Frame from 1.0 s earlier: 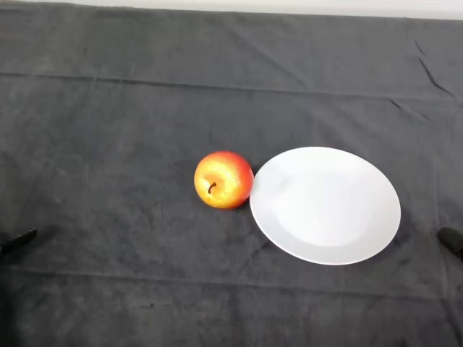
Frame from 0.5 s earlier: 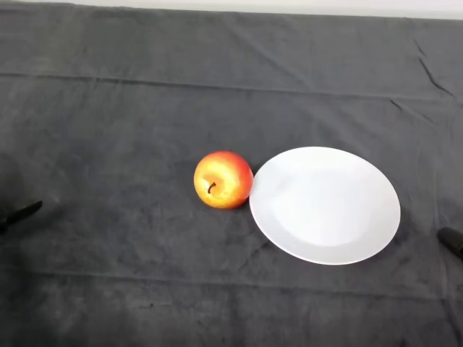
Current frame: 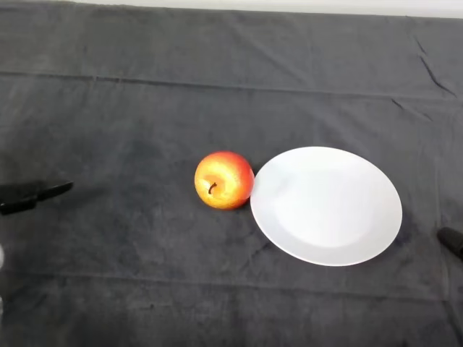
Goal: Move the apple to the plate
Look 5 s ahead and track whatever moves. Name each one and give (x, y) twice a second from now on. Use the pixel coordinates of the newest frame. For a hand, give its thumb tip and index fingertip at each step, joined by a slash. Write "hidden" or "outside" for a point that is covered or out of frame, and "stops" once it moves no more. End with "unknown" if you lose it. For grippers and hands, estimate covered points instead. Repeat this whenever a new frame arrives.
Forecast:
red and yellow apple: (223, 180) (223, 180) (223, 180) (223, 180) (223, 180) (223, 180) (221, 180) (214, 166) (226, 132) (264, 147) (292, 160)
left robot hand: (72, 185)/(0, 61) (124, 174)/(3, 48) (181, 191)/(85, 56) (234, 197)/(169, 52) (246, 214)/(187, 74) (255, 222)/(204, 85) (257, 201)/(256, 146) (249, 184)/(250, 140) (263, 154)/(263, 109) (300, 172)/(305, 127) (326, 190)/(336, 145)

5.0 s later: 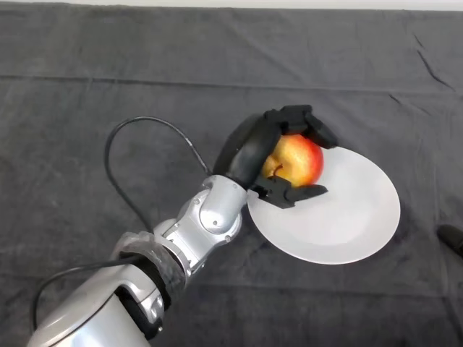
red and yellow apple: (292, 160) (310, 179) (306, 192) (303, 198) (300, 193) (306, 199) stops
left robot hand: (326, 190)/(336, 145) (341, 210)/(354, 166) (338, 223)/(354, 150) (315, 236)/(310, 92) (274, 160)/(230, 0) (157, 132)/(42, 0) (45, 142)/(0, 14) outside outside outside outside

